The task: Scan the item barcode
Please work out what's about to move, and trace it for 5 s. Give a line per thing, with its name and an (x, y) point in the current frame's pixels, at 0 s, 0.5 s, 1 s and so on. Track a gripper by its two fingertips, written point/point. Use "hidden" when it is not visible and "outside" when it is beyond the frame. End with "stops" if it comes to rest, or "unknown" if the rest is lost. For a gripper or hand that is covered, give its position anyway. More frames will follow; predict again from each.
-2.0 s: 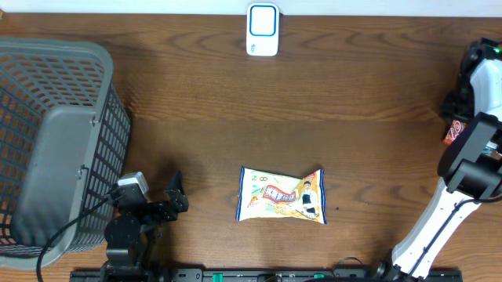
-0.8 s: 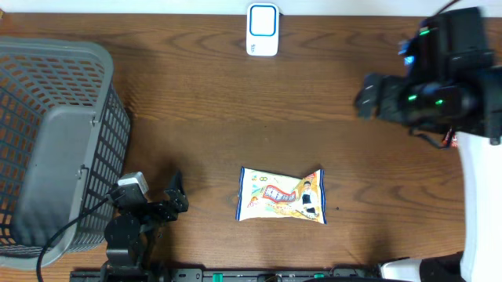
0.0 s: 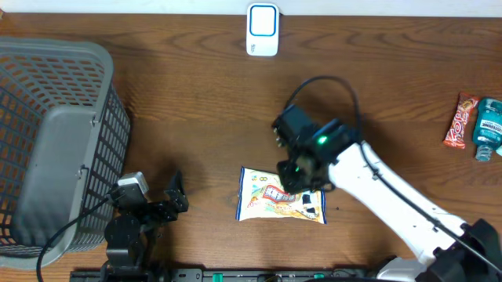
yellow and white snack bag: (281, 195) (281, 200) (279, 186) (275, 185) (288, 190) (288, 190) (294, 192) (272, 180) (258, 175) (261, 131) (267, 78)
robot's right gripper: (289, 186)/(298, 184) (290, 212)/(290, 212) (271, 141)/(274, 140) (242, 161)/(242, 161) (272, 187)/(272, 187) (261, 167)/(299, 163) (279, 192)/(294, 189) (261, 185)/(262, 185) (248, 177)/(248, 177) (256, 151)/(256, 151) (259, 94)/(259, 94)

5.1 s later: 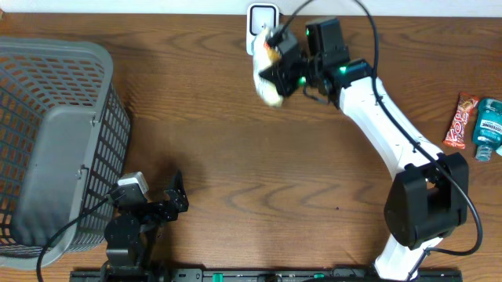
yellow and white snack bag: (268, 67) hidden (298, 27) (383, 62) (440, 90) (441, 99) stops
robot's right gripper: (262, 73)/(262, 73) outside (258, 5)/(258, 5) (393, 55)/(394, 55) (420, 94)/(452, 94) (408, 21)/(455, 27) (404, 37)/(459, 28) (391, 59)/(443, 48) (384, 84)/(433, 78) (382, 93)/(430, 88) (371, 107)/(422, 88)

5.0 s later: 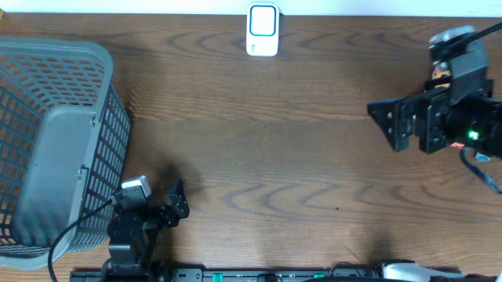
robot's left gripper: (144, 185)/(180, 179) (145, 185)/(180, 179) (145, 185)/(180, 179) (144, 185)/(180, 179) (145, 185)/(180, 179) (145, 185)/(180, 179) (145, 185)/(180, 179) (145, 185)/(180, 179) (139, 172)/(176, 167) (116, 153)/(159, 149) (121, 162)/(162, 155)
robot's right gripper: (371, 107)/(422, 88) (362, 135)/(411, 116) (340, 145)/(383, 127) (343, 161)/(388, 145) (352, 164)/(396, 155) stops

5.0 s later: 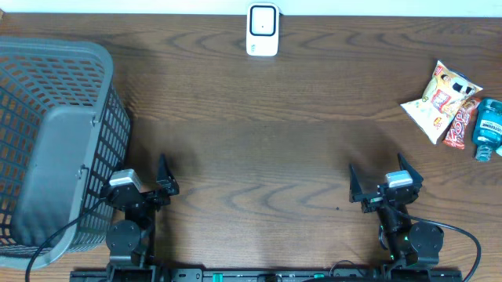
robot's right gripper: (352, 165)/(395, 155) (352, 165)/(395, 155) (352, 165)/(395, 155) (352, 165)/(395, 155) (367, 159)/(410, 160) (370, 158)/(413, 161) (367, 160)/(409, 163) (367, 160)/(408, 163) (367, 160)/(408, 163) (371, 158)/(413, 161) (371, 158)/(414, 161)

